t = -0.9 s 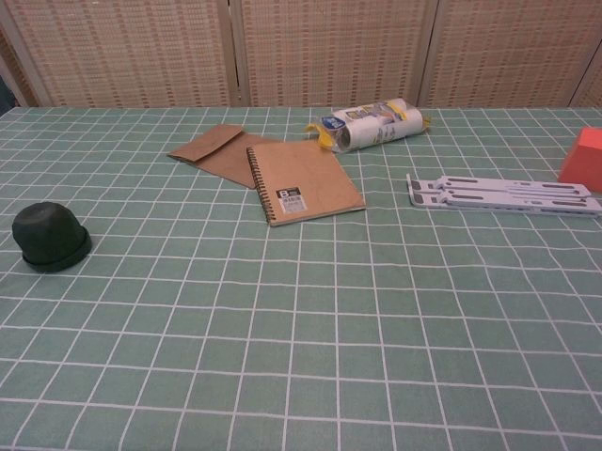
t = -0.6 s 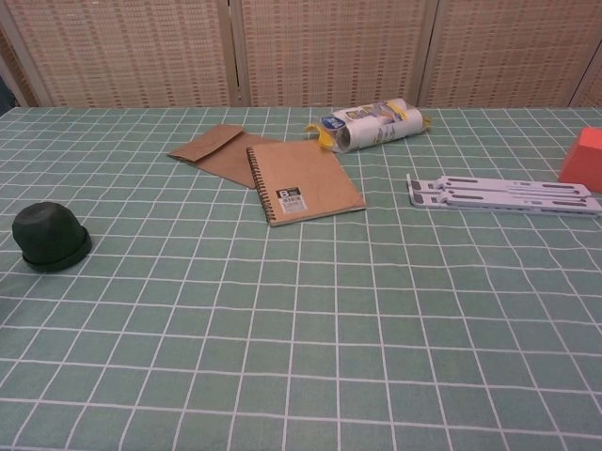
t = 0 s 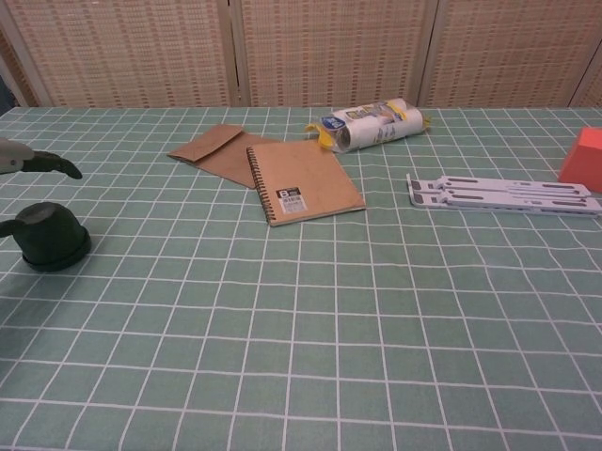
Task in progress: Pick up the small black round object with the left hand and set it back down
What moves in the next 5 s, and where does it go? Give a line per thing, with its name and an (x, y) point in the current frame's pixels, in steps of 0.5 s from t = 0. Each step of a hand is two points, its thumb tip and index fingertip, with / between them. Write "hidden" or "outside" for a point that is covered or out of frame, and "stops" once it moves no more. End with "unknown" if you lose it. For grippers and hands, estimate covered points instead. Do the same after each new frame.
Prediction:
black dice cup: (48, 233) (48, 233) (48, 233) (47, 233) (41, 232) (41, 231) (62, 219) (121, 173) (55, 223) (57, 212) (64, 203)
round black dice tray: (56, 249) (56, 249) (56, 249) (55, 249) (50, 249) (51, 249) (76, 237) (143, 181) (70, 239) (71, 230) (80, 219)
left robot hand: (23, 225)/(80, 178) (47, 230)/(120, 192) (49, 235)/(114, 208) (36, 240)/(94, 221) (29, 241)/(81, 232) (32, 240)/(81, 231) (53, 225)/(103, 212) (125, 160)/(156, 152) (50, 228)/(95, 214) (56, 219)/(97, 203) (61, 205)/(104, 191)

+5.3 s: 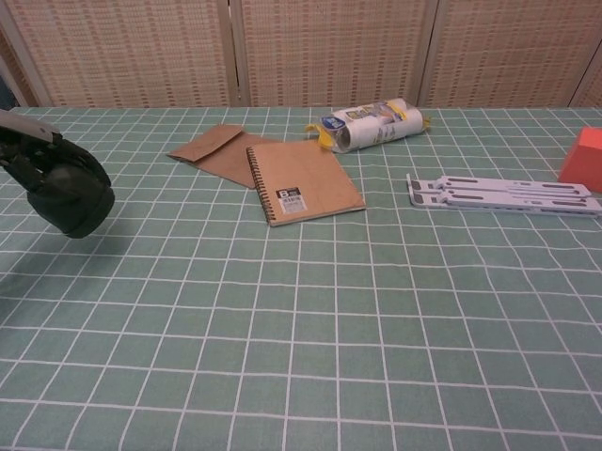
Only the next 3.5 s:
black dice cup: (70, 198) (34, 200) (40, 217) (43, 223) (42, 223) (45, 221) (45, 198) (17, 192)
round black dice tray: (87, 212) (45, 216) (49, 233) (52, 238) (51, 238) (54, 236) (60, 232) (61, 232)
left robot hand: (64, 195)/(109, 185) (27, 212)/(73, 192) (26, 232)/(83, 200) (23, 236)/(89, 196) (18, 232)/(79, 196) (21, 231)/(67, 200) (21, 207)/(64, 174) outside

